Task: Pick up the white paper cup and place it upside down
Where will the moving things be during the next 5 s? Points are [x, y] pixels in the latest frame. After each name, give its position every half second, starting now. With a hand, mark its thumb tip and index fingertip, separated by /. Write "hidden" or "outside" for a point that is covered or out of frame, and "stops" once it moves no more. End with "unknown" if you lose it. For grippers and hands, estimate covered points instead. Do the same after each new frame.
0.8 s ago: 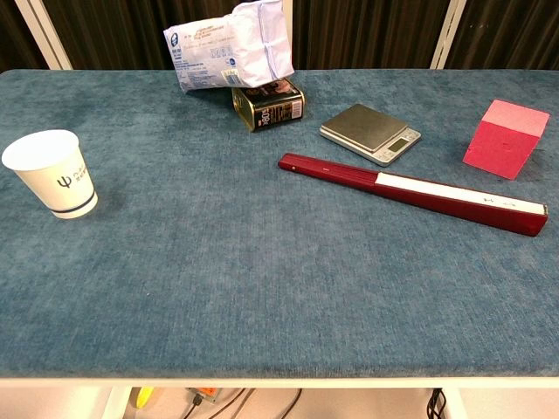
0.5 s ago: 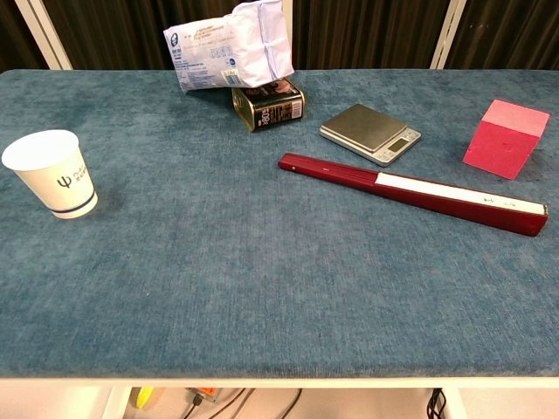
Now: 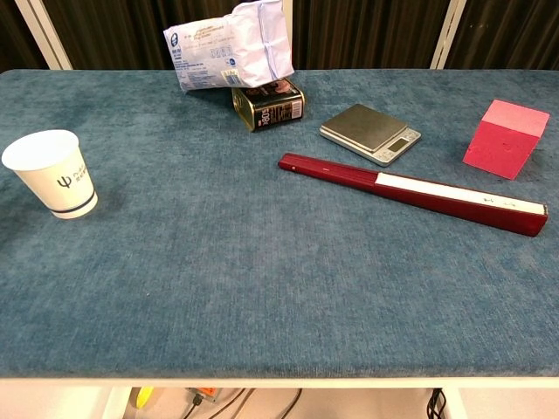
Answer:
white paper cup: [52, 172] [52, 172] [52, 172] [52, 170] [82, 146] [112, 129] [143, 139] [139, 164] stops
left robot hand: outside [9, 207]/[77, 100] [27, 203]/[94, 120] [36, 191]/[88, 139] [67, 166]/[104, 118] [101, 148]/[123, 104] [136, 158]/[148, 117] [130, 183]/[148, 134] [130, 189]/[158, 128] [135, 197]/[181, 135] [133, 200]/[184, 150]

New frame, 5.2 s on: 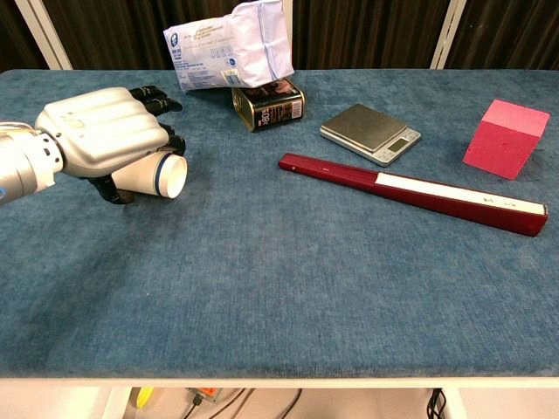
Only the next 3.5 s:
white paper cup: [141, 166] [157, 148] [138, 131] [104, 140] [105, 155] [102, 165] stops
left robot hand: [130, 199]/[178, 155] [158, 183]/[192, 128] [149, 159]/[159, 100] [118, 161]/[113, 102] [120, 176]/[113, 117] [109, 170]/[115, 104] [89, 152]/[93, 72] outside

